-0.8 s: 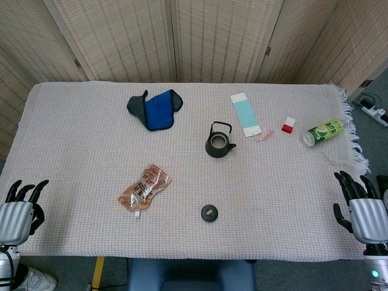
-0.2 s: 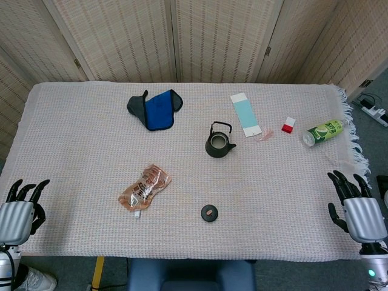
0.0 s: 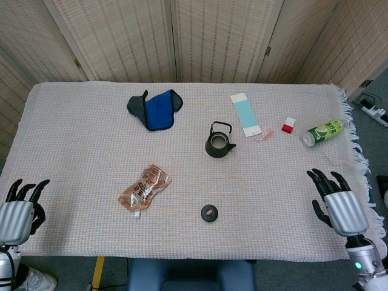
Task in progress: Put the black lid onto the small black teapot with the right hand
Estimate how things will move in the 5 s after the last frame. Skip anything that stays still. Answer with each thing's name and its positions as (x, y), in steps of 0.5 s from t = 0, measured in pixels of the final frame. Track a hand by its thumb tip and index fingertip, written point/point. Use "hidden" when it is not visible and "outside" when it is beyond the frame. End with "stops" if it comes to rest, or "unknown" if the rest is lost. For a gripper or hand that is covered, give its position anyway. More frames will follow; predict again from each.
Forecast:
round black teapot lid: (209, 213) (209, 213) (209, 213) (209, 213) (209, 213) (209, 213) (212, 209) (216, 186) (219, 154) (219, 142) (218, 140)
left robot hand: (37, 204)/(49, 180) (34, 206)/(46, 182) (33, 206)/(46, 184) (33, 207)/(46, 185) (33, 208)/(45, 185) (33, 208)/(46, 186) (32, 208)/(45, 186) (33, 208)/(46, 187) (35, 210)/(48, 188) (34, 211)/(46, 189) (33, 211)/(45, 190)
right robot hand: (314, 201)/(307, 172) (261, 212)/(244, 186) (229, 220)/(208, 202) (218, 220)/(201, 209) (213, 217)/(202, 211) (211, 215)/(203, 212) (213, 210)/(205, 206) (216, 187)/(209, 183) (219, 155)/(214, 150) (219, 142)/(214, 137) (219, 140)/(214, 135)

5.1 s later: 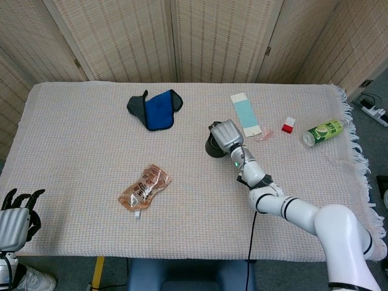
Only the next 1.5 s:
right robot hand: (219, 140)/(214, 135) (224, 149)/(212, 133) (227, 152)/(215, 135) (232, 154)/(222, 136)

